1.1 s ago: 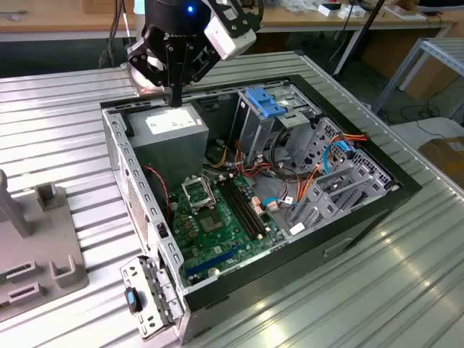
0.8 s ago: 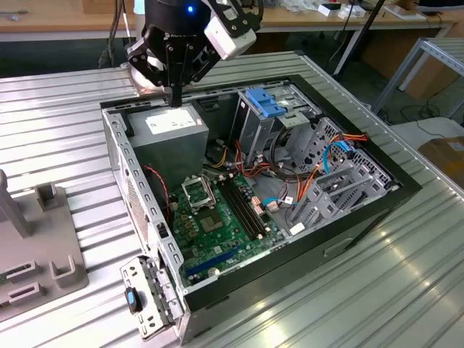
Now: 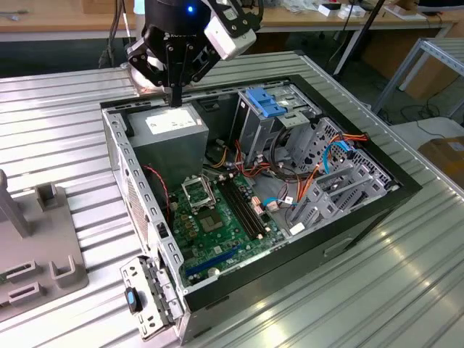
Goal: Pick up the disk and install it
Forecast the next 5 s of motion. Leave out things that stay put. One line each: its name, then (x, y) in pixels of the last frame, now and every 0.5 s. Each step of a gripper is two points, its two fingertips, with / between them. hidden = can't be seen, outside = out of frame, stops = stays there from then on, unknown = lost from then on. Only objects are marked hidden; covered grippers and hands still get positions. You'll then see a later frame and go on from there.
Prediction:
gripper: (176, 104)/(176, 104) (176, 105)/(175, 105) (170, 105)/(170, 106) (158, 108)/(158, 108) (148, 109)/(147, 109) (138, 111)/(138, 111) (130, 113)/(129, 113) (115, 115)/(114, 115) (89, 120)/(89, 120) (61, 125)/(61, 125) (32, 130)/(31, 130)

